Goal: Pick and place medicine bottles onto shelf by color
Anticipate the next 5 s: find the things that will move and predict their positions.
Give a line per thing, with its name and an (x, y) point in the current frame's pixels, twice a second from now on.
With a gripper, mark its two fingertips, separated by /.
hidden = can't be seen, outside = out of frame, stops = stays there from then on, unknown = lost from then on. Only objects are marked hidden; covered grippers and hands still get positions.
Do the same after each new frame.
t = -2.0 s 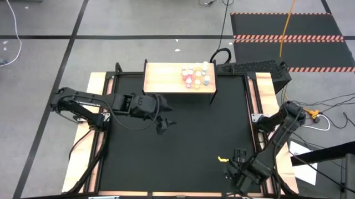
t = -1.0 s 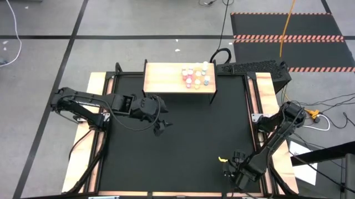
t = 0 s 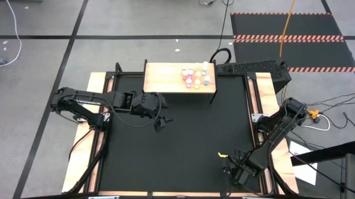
left gripper: (173, 120)/(173, 119) (169, 117)/(169, 116) (166, 113)/(166, 112) (159, 107)/(159, 106) (155, 103)/(155, 102) (155, 103)/(155, 102) (155, 103)/(155, 102) (155, 103)/(155, 102) (155, 103)/(155, 102) (157, 103)/(157, 102) (162, 102)/(162, 100)
right gripper: (226, 172)/(224, 167) (212, 152)/(210, 147) (199, 132)/(196, 126) (188, 105)/(186, 99) (183, 88)/(181, 83) (184, 88)/(181, 83) (186, 87)/(182, 83) (187, 87)/(182, 83) (187, 87)/(182, 82) (193, 91)/(188, 86) (206, 99)/(203, 96)

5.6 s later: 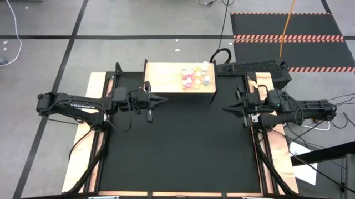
left gripper: (168, 100)/(168, 99) (159, 100)/(159, 99) (151, 103)/(151, 102) (147, 108)/(147, 107) (145, 112)/(145, 111) stops
right gripper: (222, 109)/(222, 108) (226, 115)/(226, 114) (224, 117)/(224, 116) stops

